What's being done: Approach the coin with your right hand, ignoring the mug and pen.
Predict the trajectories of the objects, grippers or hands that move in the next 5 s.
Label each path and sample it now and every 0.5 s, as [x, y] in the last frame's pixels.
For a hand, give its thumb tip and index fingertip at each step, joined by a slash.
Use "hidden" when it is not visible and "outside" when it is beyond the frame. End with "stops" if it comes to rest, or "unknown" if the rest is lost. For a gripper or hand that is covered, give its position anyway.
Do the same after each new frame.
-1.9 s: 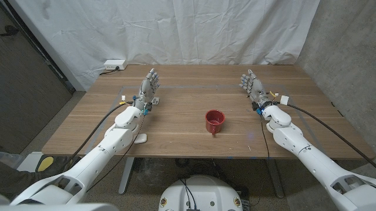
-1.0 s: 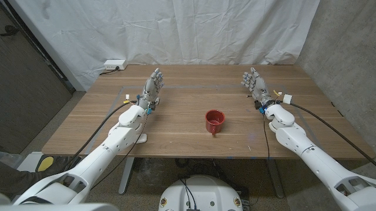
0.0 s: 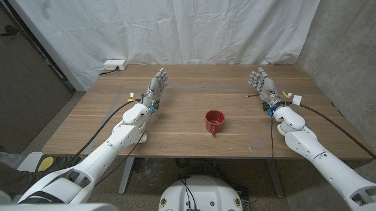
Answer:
left robot hand: [163, 68]/[166, 72] [164, 68]/[167, 72] [164, 69]/[167, 72] [165, 69]/[168, 73] [166, 69]/[168, 72] [168, 68]/[170, 72] stops
right robot hand: [260, 67]/[253, 72] [263, 68]/[256, 72] [266, 69]/[257, 73] [270, 70]/[261, 74] [276, 72]/[266, 75] [278, 73]/[267, 76] [281, 73]/[270, 76] [285, 74]/[273, 76] [288, 75]/[276, 77] [294, 77]/[281, 78] [301, 79]/[287, 80]

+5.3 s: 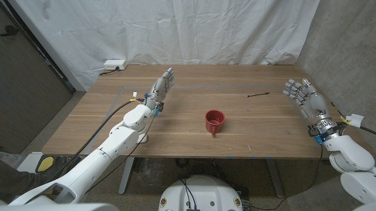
right robot hand: [304, 80]/[290, 81] [306, 82]/[292, 83] [304, 85]/[293, 85] [300, 88]/[294, 86] [295, 90]/[293, 86] [291, 93]/[291, 87] [287, 96]/[290, 89] [284, 99]/[288, 91] [280, 102]/[286, 93] [278, 105]/[285, 95] [277, 107]/[284, 96]

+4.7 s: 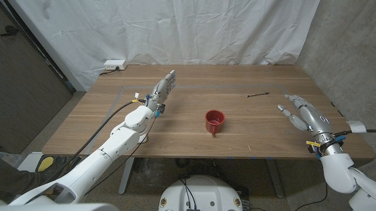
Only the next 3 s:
right robot hand: [278, 105]/[285, 96] [276, 108]/[284, 97] [275, 110]/[283, 100] [274, 112]/[281, 103] [273, 114]/[281, 105] [272, 116]/[280, 108] [272, 119]/[280, 110]

